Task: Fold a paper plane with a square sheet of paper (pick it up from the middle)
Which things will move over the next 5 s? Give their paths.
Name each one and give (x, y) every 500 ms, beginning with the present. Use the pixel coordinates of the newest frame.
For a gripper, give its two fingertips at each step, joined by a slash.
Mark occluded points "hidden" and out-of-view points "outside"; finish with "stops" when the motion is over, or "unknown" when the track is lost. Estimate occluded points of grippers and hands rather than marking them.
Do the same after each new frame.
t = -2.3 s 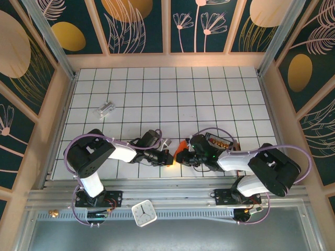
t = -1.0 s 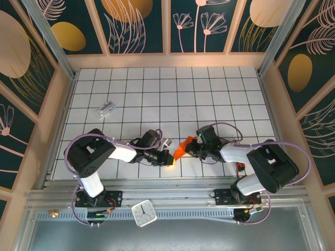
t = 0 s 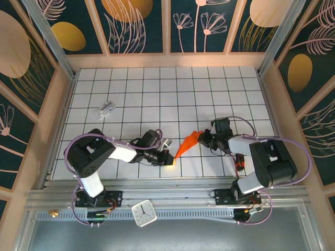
orange paper plane: (188, 143) (185, 141) (177, 142) stops
robot's left gripper: (174, 164)/(174, 164) (173, 163)/(174, 162) (175, 149)/(176, 149) (173, 151)/(173, 151) (173, 151)/(173, 151) (172, 150)/(175, 150) (158, 129)/(164, 127) (163, 139)/(165, 138) (172, 140)/(174, 139) (176, 142)/(176, 141) (173, 140)/(173, 140)
robot's right gripper: (199, 140)/(199, 140) (197, 137)/(197, 137) (185, 139)/(186, 139) (186, 139)/(186, 139) (191, 135)/(191, 135) (195, 127)/(196, 127) (186, 141)/(187, 142) (186, 142)/(187, 142) (185, 141)/(186, 142) (183, 139)/(184, 140) (185, 137)/(188, 138)

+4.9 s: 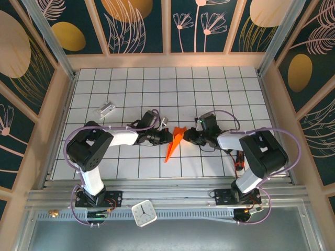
orange paper plane: (175, 141) (176, 142) (176, 142) (176, 142) (181, 142) (182, 143) (179, 139) (176, 135) stops
robot's left gripper: (173, 140)/(173, 140) (177, 142)/(177, 142) (178, 143)/(178, 143) (179, 143)/(179, 143) (176, 138)/(179, 138) (174, 140)/(180, 139) (178, 137)/(178, 137) (166, 135)/(166, 135) (164, 132)/(166, 130) (161, 131)/(167, 127) (136, 111)/(148, 106)
robot's right gripper: (183, 137)/(186, 138) (186, 138)/(190, 141) (182, 136)/(186, 140) (180, 136)/(184, 139) (186, 139)/(187, 139) (187, 140)/(187, 140) (188, 140)/(188, 140) (184, 130)/(184, 130) (181, 128)/(182, 129) (184, 122)/(189, 124) (203, 101)/(215, 105)

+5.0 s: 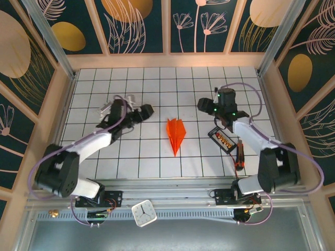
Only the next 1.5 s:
robot's left gripper: (142, 114)/(152, 109) (90, 114)/(109, 107) (85, 117)/(104, 111) (88, 117)/(106, 113)
robot's right gripper: (200, 103)/(210, 107) (235, 108)/(252, 116) (232, 114)/(249, 120) (230, 113)/(248, 117)

